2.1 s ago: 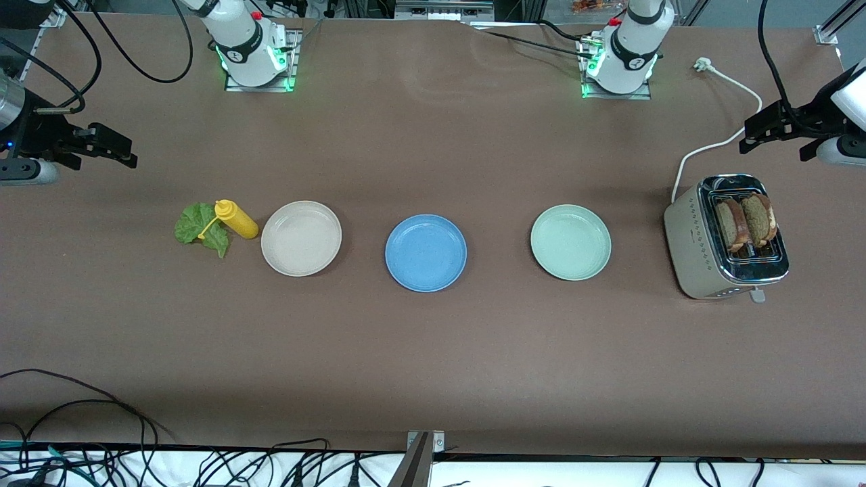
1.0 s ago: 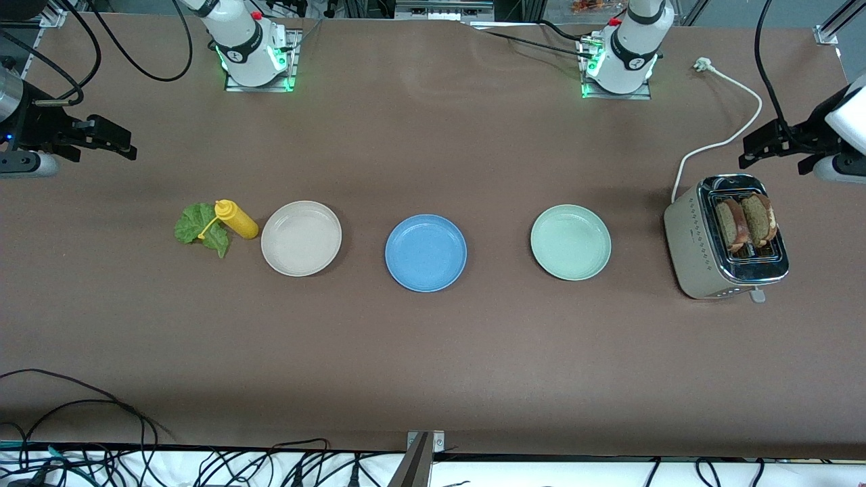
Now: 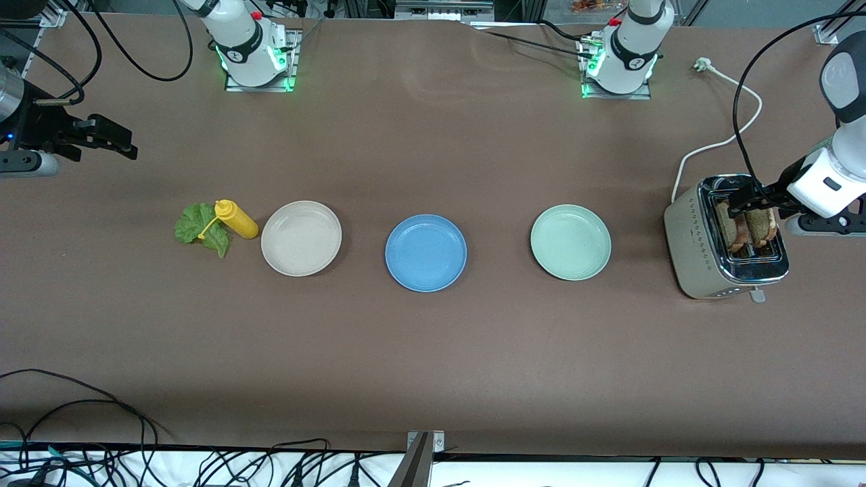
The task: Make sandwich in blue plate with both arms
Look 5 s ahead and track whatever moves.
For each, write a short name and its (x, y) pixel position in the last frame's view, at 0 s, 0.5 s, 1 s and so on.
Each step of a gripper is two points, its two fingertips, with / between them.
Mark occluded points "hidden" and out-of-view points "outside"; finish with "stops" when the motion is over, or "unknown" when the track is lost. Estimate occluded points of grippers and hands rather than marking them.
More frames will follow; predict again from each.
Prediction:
toast slice: (731, 226) (731, 226) (731, 226) (731, 226) (731, 226) (731, 226) (732, 226) (742, 227) (719, 220) (665, 212) (589, 205)
robot's left gripper: (732, 213)/(780, 214) (722, 220)/(768, 221) (715, 225)/(760, 225) (715, 229)/(756, 229) (722, 231)/(744, 231) (732, 231)/(738, 231) (737, 231)/(742, 231) (753, 231)/(758, 231) (759, 214)/(763, 214) (679, 196)/(683, 196) (586, 189)/(590, 188)

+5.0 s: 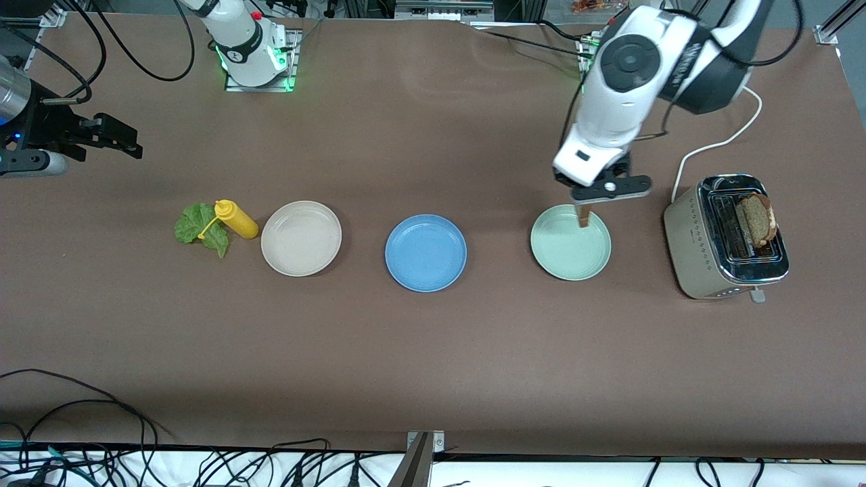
toast slice: (583, 204) (529, 209) (478, 221) (468, 223) (444, 233) (423, 241) (411, 243) (410, 240) (409, 237) (410, 238) (419, 242)
robot's left gripper: (579, 188)/(583, 188) (518, 196)/(522, 195) (469, 209)/(473, 208) (460, 209)/(464, 208) (438, 216)/(442, 216) (417, 226)/(420, 226) (410, 227)/(413, 227) (411, 224)/(415, 225) (418, 231)/(422, 231) (415, 232)/(422, 233) (410, 231)/(441, 234)

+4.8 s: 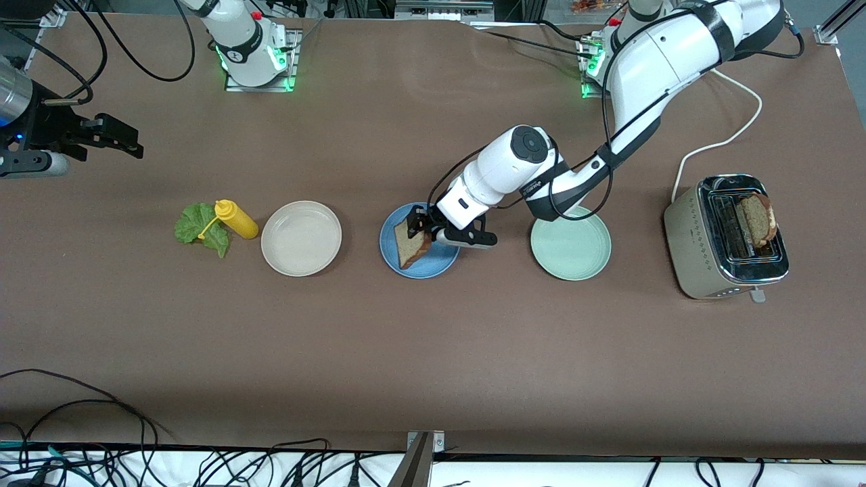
green lettuce leaf: (202, 229) (202, 229) (202, 229) (202, 229) (202, 229) (202, 229) (203, 229) (202, 228) (195, 227) (188, 226) (170, 216)
robot's left gripper: (410, 234)/(429, 237) (417, 225)/(453, 228) (460, 214)/(500, 212) (512, 222)/(554, 211) (584, 227)/(629, 216) (684, 219)/(733, 216) (751, 204)/(802, 207) (746, 163)/(802, 170) (739, 138)/(796, 145) (745, 151)/(803, 157) (745, 152)/(802, 159)
robot's right gripper: (87, 156)/(139, 153) (87, 156)/(139, 153) (88, 155)/(140, 153) (99, 172)/(147, 168) (93, 203)/(134, 185) (114, 238)/(144, 210) (146, 257)/(168, 226) (175, 253)/(195, 223) (192, 242)/(202, 225) (193, 235)/(194, 233) (156, 217)/(157, 215)

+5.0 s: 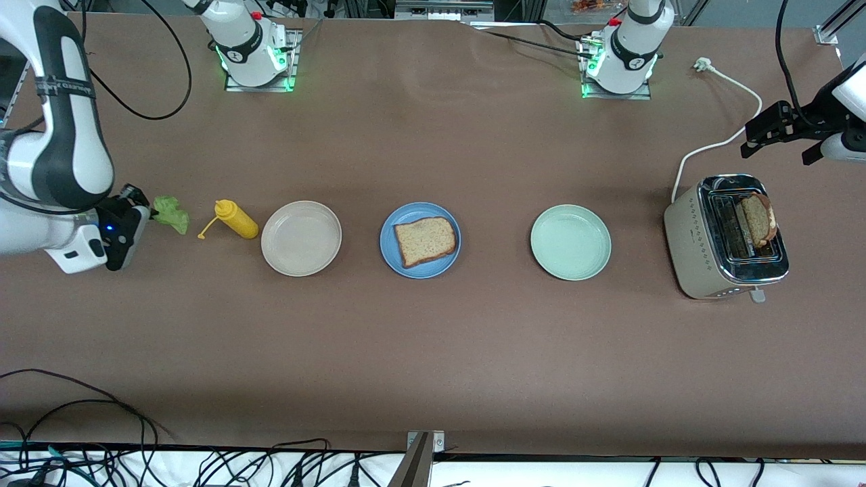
green lettuce leaf: (166, 214) (195, 199) (287, 190) (367, 211) (412, 238) (420, 249) (422, 245) (423, 241) stops
robot's right gripper: (153, 215)/(154, 213) (172, 195)/(173, 194) (272, 184)/(274, 183) (360, 203)/(362, 203) (410, 233)/(411, 233) (417, 248)/(419, 248) (416, 242)/(433, 244) (413, 233)/(448, 237) (418, 230)/(453, 233) (422, 231)/(457, 234) (426, 232)/(461, 236)

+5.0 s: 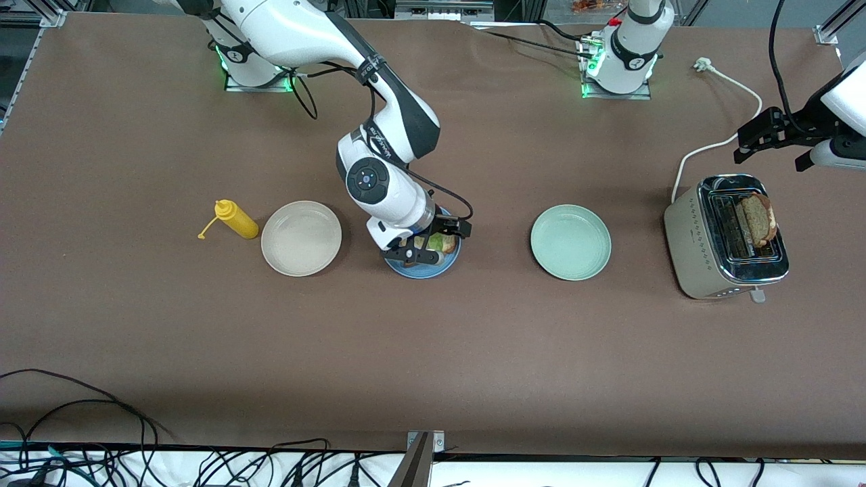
green lettuce leaf: (426, 239) (417, 238) (404, 234) (400, 234) stops
robot's right gripper: (426, 232)/(461, 236) (409, 230)/(445, 234) (396, 227)/(433, 230) (384, 209)/(422, 211) (343, 218)/(384, 226) (273, 229)/(315, 244) (255, 221)/(295, 239) (263, 205)/(296, 230) (247, 189)/(269, 220) (242, 191)/(259, 224) (234, 202)/(249, 234)

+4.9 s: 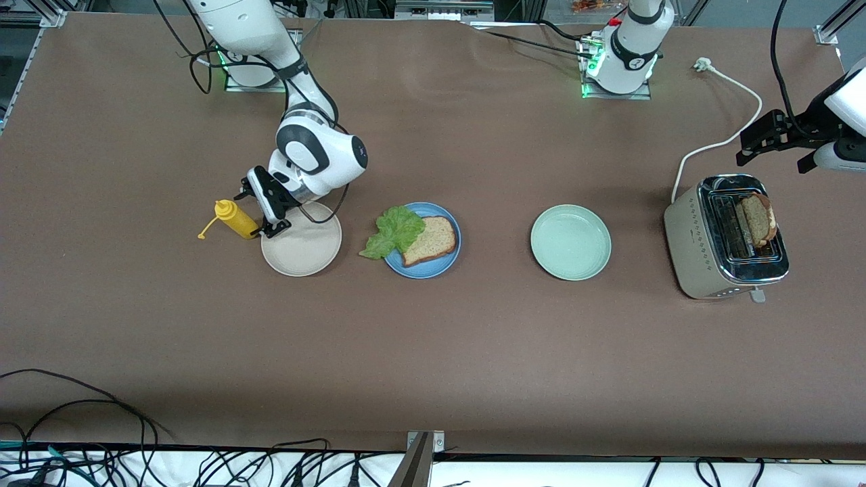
yellow mustard bottle: (235, 219) (235, 222) (241, 224) (240, 227) (252, 219) (310, 212) (362, 210) (406, 215) (450, 219) (455, 216) (460, 212)
robot's right gripper: (236, 201)/(251, 233) (223, 217)/(234, 241) (227, 226)/(234, 239) (223, 230)/(230, 240) (239, 216)/(246, 226) (303, 202)/(309, 213) (360, 206)/(365, 216) (415, 211)/(418, 220) (453, 220)/(454, 229) (467, 214)/(469, 223) (468, 212)/(470, 221)

